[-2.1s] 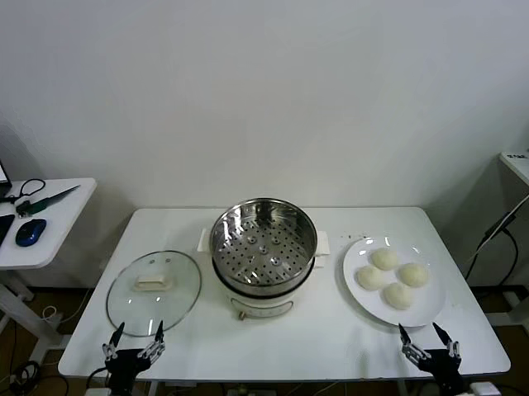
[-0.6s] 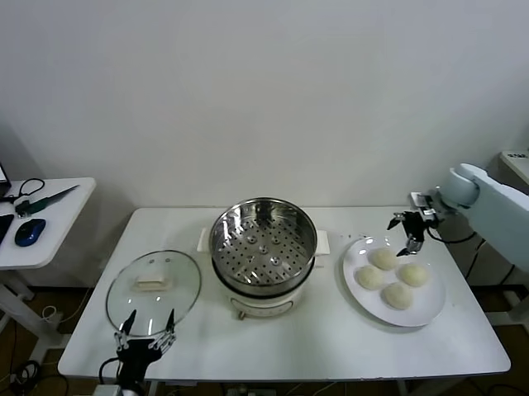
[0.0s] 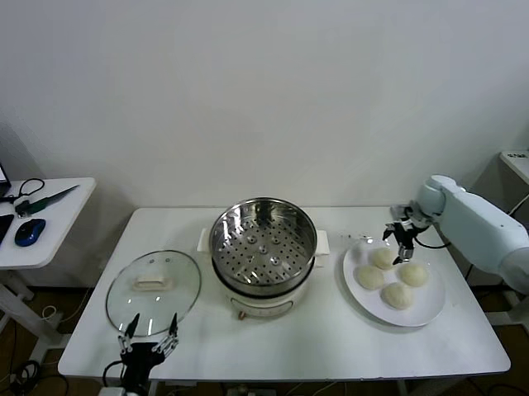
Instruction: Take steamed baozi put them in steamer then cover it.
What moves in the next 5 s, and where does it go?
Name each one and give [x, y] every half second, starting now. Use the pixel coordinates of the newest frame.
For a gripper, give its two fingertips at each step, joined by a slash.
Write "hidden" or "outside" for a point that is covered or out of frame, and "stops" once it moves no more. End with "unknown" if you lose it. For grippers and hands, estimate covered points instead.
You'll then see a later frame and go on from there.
white baozi: [384, 258] [383, 258] [378, 242] [347, 217] [293, 215] [270, 217] [266, 221] [262, 226] stops
robot's right gripper: [386, 244]/[395, 268] [383, 250]/[389, 270] [379, 234]/[385, 251] [313, 182]/[330, 197] [264, 210]/[286, 215] [256, 225]/[277, 228] [250, 222]/[278, 227] [295, 186]/[321, 204] [366, 224]/[379, 251] [374, 256]/[381, 284] [372, 264]/[377, 289]

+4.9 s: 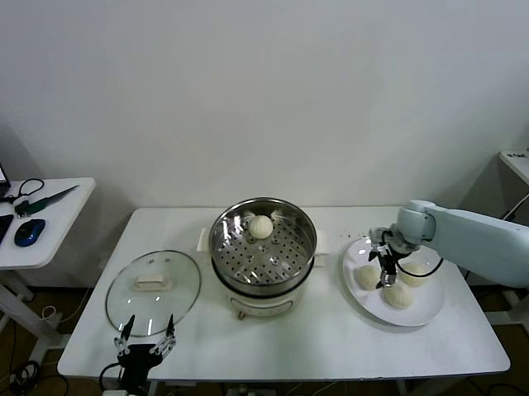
white baozi: [370, 277] [369, 276] [354, 227] [279, 206] [246, 238] [237, 246] stops
white baozi: [398, 295] [398, 295] [398, 295] [398, 295] [398, 295] [398, 295] [398, 295] [398, 295] [398, 295] [397, 292] [393, 283]
robot's right gripper: [372, 262]/[378, 289] [371, 265]/[375, 285] [353, 211]/[356, 232] [273, 203]/[278, 226] [247, 229]/[249, 251] [239, 230]/[241, 257] [300, 208]/[307, 238] [387, 241]/[396, 270] [404, 273]/[412, 303] [399, 281]/[405, 309] [394, 275]/[399, 297]

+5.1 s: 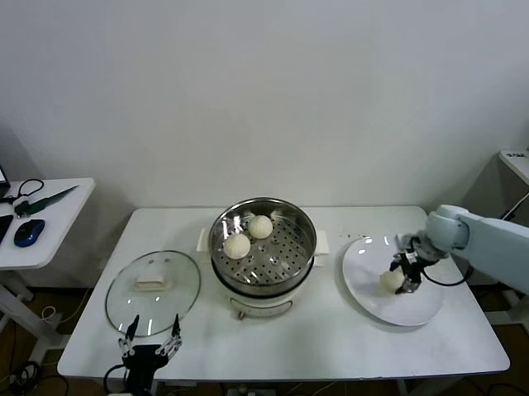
white baozi: [393, 281] [345, 207] [283, 232] [275, 244] [268, 257] [260, 270] stops
white baozi: [413, 274] [413, 274] [413, 274] [413, 274] [413, 274] [413, 274] [413, 274] [413, 274] [413, 274] [402, 267] [360, 243]
robot's left gripper: [139, 314]/[177, 313] [139, 313]/[178, 312] [137, 315]/[176, 313] [137, 316]/[175, 315] [135, 317]/[174, 315] [135, 314]/[174, 313] [138, 315]/[176, 314] [139, 323]/[177, 321] [138, 325]/[176, 323] [138, 324]/[176, 322] [141, 321]/[179, 320]
robot's right gripper: [389, 264]/[396, 286] [327, 196]/[346, 216] [267, 234]/[294, 241] [254, 261]/[280, 264] [246, 266]/[277, 270] [296, 213]/[325, 229] [395, 219]/[412, 247] [419, 250]/[430, 278] [415, 261]/[424, 288] [411, 263]/[417, 286] [398, 233]/[403, 255]

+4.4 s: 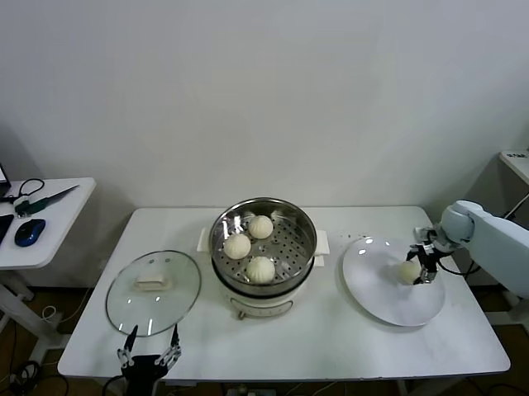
white baozi: [411, 272] [369, 248] [326, 224] [299, 216] [294, 231] [289, 247] stops
robot's left gripper: [138, 325]/[176, 323] [140, 322]/[179, 320] [140, 316]/[179, 315] [138, 314]/[177, 313] [137, 315]/[176, 314] [136, 315]/[175, 313] [132, 316]/[172, 313] [129, 307]/[169, 306] [124, 298]/[164, 299] [123, 295]/[163, 298] [108, 283]/[144, 293]
robot's right gripper: [411, 262]/[417, 286] [405, 244]/[411, 266] [342, 197]/[347, 221] [286, 215]/[290, 240] [291, 233]/[292, 257] [293, 232]/[294, 260] [302, 196]/[299, 226] [344, 158]/[325, 181] [394, 186]/[367, 201] [422, 260]/[391, 267] [410, 300]/[378, 303]

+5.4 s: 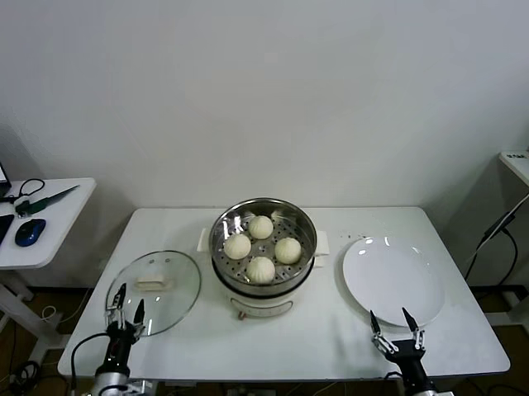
glass lid with white handle: [154, 293] [154, 293] [154, 293] [152, 292] [146, 287] [153, 271] [188, 251] [222, 230] [240, 230] [254, 236] [262, 240]
robot's left gripper: [125, 283]/[144, 299] [138, 272]/[147, 288] [142, 264]/[148, 280] [146, 268]/[149, 276] [144, 270]/[145, 271] [126, 241]/[127, 243] [142, 205]/[143, 207] [205, 199]/[206, 201] [246, 202]/[247, 204] [259, 210]/[260, 212] [259, 215]/[259, 217]
robot's right gripper: [402, 313]/[370, 316] [399, 318]/[367, 320] [402, 320]/[368, 321] [400, 322]/[367, 324] [403, 322]/[369, 323] [401, 320]/[368, 321] [403, 314]/[369, 316] [404, 308]/[371, 311] [412, 308]/[378, 309] stops

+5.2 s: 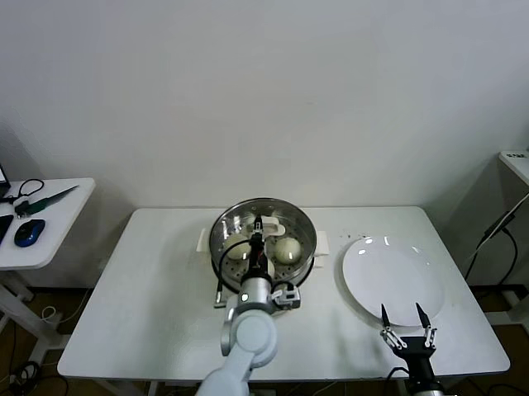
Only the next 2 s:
robot's left gripper: [259, 215]/[259, 217] [261, 214]/[263, 222] [246, 208]/[256, 230] [172, 224]/[208, 240] [145, 277]/[184, 283]

